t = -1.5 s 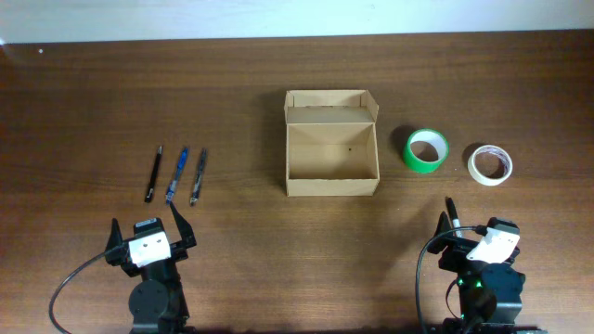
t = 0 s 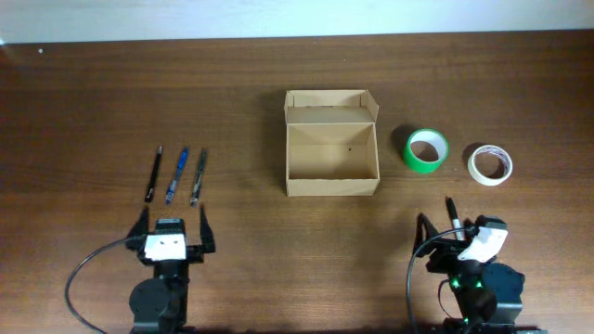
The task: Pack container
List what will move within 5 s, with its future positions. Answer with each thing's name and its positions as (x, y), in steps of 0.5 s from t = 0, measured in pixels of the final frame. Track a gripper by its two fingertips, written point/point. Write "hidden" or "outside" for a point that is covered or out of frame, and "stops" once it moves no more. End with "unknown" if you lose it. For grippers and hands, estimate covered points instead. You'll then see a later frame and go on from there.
green tape roll: (425, 150) (425, 150) (425, 150) (425, 152) (425, 153) (421, 104) (356, 101) (314, 127) (316, 147) (314, 153) (314, 154)
robot's left gripper: (145, 209)/(197, 205) (159, 202)/(211, 206) (142, 117)/(193, 120) (150, 138)/(194, 136) stops
robot's right gripper: (424, 216)/(466, 220) (417, 198)/(455, 197) (434, 104)/(483, 109) (430, 131)/(462, 148) (432, 155)/(453, 165) (440, 166)/(441, 166) (356, 90)/(356, 90) (330, 133)/(330, 133) (334, 143)/(334, 143) (328, 148)/(338, 144) (457, 66)/(490, 64)

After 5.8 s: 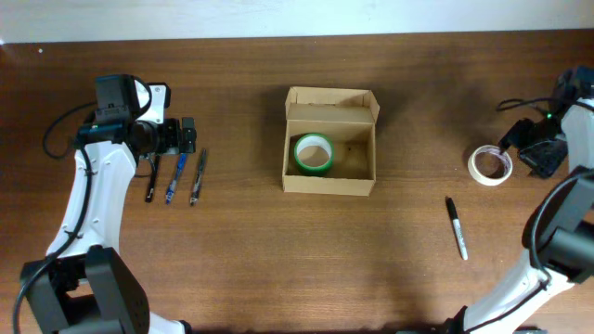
white tape roll: (489, 165) (486, 167) (446, 108) (356, 105) (313, 143) stops
robot's right gripper: (501, 155)/(526, 173) (498, 179)/(499, 179) (525, 91)/(525, 91) (340, 109)/(340, 109) (330, 138)/(330, 137) (326, 145)/(335, 141) (361, 80)/(386, 72) (512, 182)/(548, 196) (450, 222)/(471, 229) (453, 218)/(476, 221) (445, 219)/(467, 217)

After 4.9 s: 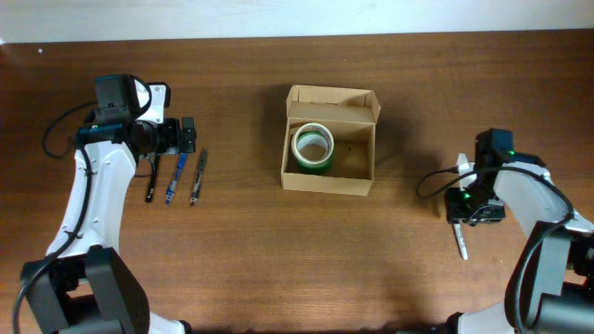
grey marker with black cap: (457, 227) (455, 226) (453, 225) (405, 97) (350, 139) (329, 165) (331, 174) stops
robot's right gripper: (449, 219)/(471, 218) (445, 225)/(461, 224) (451, 219)/(452, 219) (394, 88)/(395, 88) (321, 135)/(321, 134) (320, 165)/(320, 165) (320, 177)/(321, 168) (291, 124)/(291, 124) (297, 123)/(297, 123) (307, 134)/(307, 134) (306, 120)/(307, 120)

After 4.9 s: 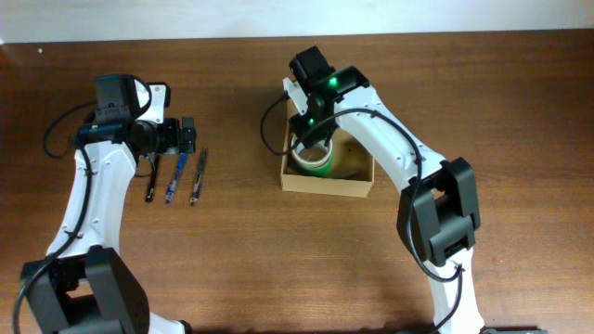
black pen: (153, 173) (153, 173) (153, 173) (153, 173) (153, 173) (153, 173) (153, 173) (153, 173) (152, 173) (206, 122) (260, 81)
robot's left gripper: (150, 137)/(194, 136) (150, 138)/(194, 136) (132, 126)/(180, 126) (39, 111)/(106, 106) (108, 150)/(146, 153) (138, 161)/(164, 162) (144, 167)/(168, 167) (151, 171)/(163, 171) (154, 172)/(155, 172) (166, 103)/(166, 103) (276, 82)/(276, 83)
robot's right gripper: (308, 133)/(308, 133) (350, 51)/(350, 51) (493, 52)/(494, 52) (501, 49)/(558, 61) stops

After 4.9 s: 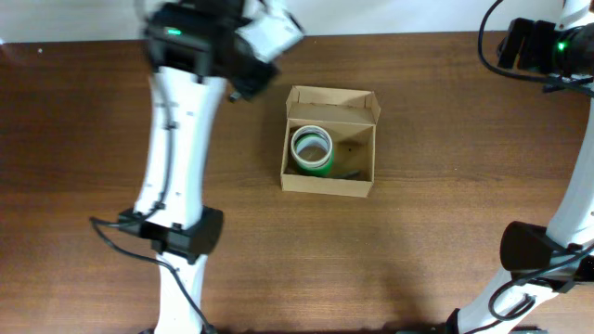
black pen: (255, 74) (287, 122) (311, 145) (324, 161) hidden (335, 182) stops
robot's left gripper: (261, 72)/(261, 72) (286, 120)/(286, 121) (317, 144)/(317, 145) (329, 161)/(329, 161) (334, 169)/(334, 169) (335, 167)/(335, 182) (328, 135)/(332, 158) (190, 76)/(216, 98) (156, 156)/(185, 161) (168, 170)/(189, 177) (168, 175)/(185, 181)

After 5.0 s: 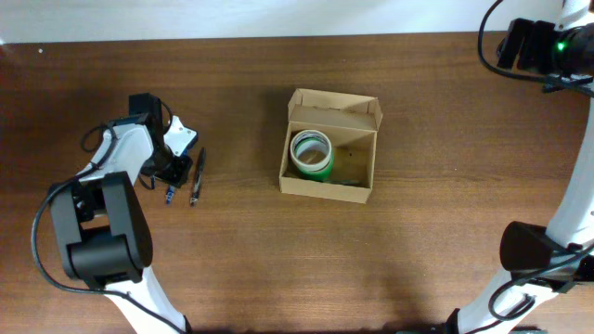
blue pen: (176, 175) (175, 174) (197, 107) (305, 133) (328, 172) (328, 174) stops
robot's left gripper: (168, 175)/(185, 181) (177, 177)/(177, 177) (199, 109)/(199, 109) (309, 136)/(309, 136) (327, 173)/(327, 173) (328, 179)/(328, 180) (331, 170)/(332, 181) (252, 73)/(270, 102) (157, 147)/(184, 152) (187, 175)/(206, 180) (191, 175)/(208, 183)

